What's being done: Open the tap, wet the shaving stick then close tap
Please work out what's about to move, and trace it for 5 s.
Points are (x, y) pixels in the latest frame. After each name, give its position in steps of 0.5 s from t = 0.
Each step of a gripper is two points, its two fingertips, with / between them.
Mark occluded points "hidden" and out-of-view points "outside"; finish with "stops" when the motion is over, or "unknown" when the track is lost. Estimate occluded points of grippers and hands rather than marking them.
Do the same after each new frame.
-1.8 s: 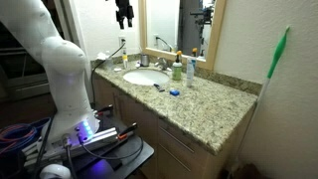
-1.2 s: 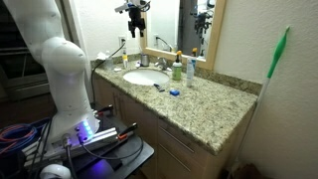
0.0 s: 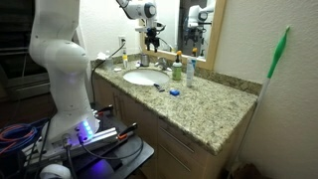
gripper: (156, 52)/(149, 51) (156, 52)/(149, 50) (157, 50)/(150, 48) (159, 53)/(152, 51) (160, 55)/(153, 53) (163, 63)/(157, 61) (163, 64)/(159, 62) (165, 64)/(159, 62) (162, 57)/(155, 56) (160, 49)/(153, 49) (162, 54)/(155, 54)

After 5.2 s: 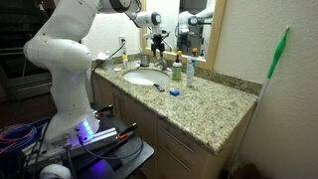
gripper: (161, 57)/(155, 56) (162, 63)/(157, 62) (158, 55)/(155, 55) (161, 58)/(156, 57) (164, 59)/(158, 59) (163, 61)/(160, 60) (162, 60)/(160, 59) (160, 50)/(157, 48) (159, 55)/(153, 53) (162, 62)/(157, 60) (161, 60)/(159, 59)

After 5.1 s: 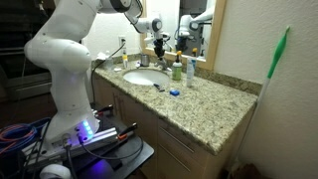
gripper: (161, 60)/(159, 59) (161, 59)/(160, 58) (162, 55)/(160, 54) (161, 41)/(158, 38) (155, 33)/(150, 33) (147, 29)/(141, 32) (155, 36)/(153, 38) (153, 38)/(153, 39) (146, 51)/(151, 50) (146, 52)/(151, 51) (146, 66)/(155, 63)

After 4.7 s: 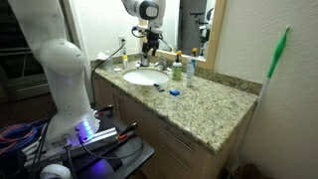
dark blue shaving razor: (159, 88) (159, 88) (159, 88) (159, 88) (159, 88) (159, 88) (159, 88) (159, 88) (159, 87) (155, 85) (146, 80)
gripper: (146, 59)/(153, 56) (146, 67)/(155, 64) (151, 76)/(160, 72) (152, 79)/(162, 76) (152, 78)/(161, 76) (152, 78)/(161, 76) (154, 86)/(164, 83) (154, 87)/(161, 84) (157, 86)/(159, 85) (149, 84)/(150, 83) (139, 77)/(140, 77)

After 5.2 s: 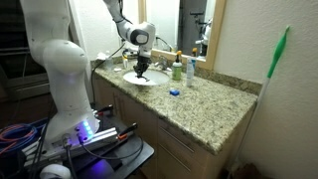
dark blue shaving razor: (143, 78) (142, 73) (141, 69) (143, 67) (145, 66) (146, 66) (147, 67) (149, 67) (151, 68) (151, 67) (147, 64)
gripper: (139, 78)/(140, 77) (137, 68)/(138, 68) (138, 68)/(139, 68) (139, 68)/(139, 68) (142, 68)/(143, 67) (147, 69)/(148, 68) (147, 68)/(148, 67) (147, 68)/(148, 67) (148, 68)/(149, 67) (148, 68)/(149, 67) (146, 66)/(146, 65)

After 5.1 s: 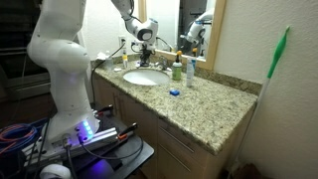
dark blue shaving razor: (146, 63) (149, 63) (157, 67) (164, 71) (169, 73) (165, 72) (159, 80) (162, 89) stops
gripper: (144, 64)/(144, 64) (147, 63)/(148, 63) (151, 63)/(152, 62) (161, 69)/(162, 69) (170, 74)/(172, 73) (162, 68)/(164, 67) (153, 80)/(155, 79) (159, 87)/(161, 87) (152, 82)/(160, 80) (146, 61)/(158, 56) (139, 55)/(150, 50)

